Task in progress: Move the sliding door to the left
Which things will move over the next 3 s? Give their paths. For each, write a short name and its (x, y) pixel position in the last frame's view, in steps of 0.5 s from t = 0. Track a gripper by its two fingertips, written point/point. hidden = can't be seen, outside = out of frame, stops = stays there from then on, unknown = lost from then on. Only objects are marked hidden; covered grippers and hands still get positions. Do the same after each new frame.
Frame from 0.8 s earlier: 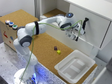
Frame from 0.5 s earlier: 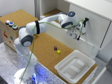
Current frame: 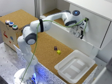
white sliding door: (86, 25) (86, 25) (86, 25) (86, 25) (83, 23) (78, 21) (75, 19)
gripper: (84, 31)/(78, 28) (86, 30)/(80, 27) (86, 30)/(81, 28) (84, 29)/(82, 28) (81, 27)/(79, 27) (76, 25)/(74, 24) (71, 23)/(69, 22)

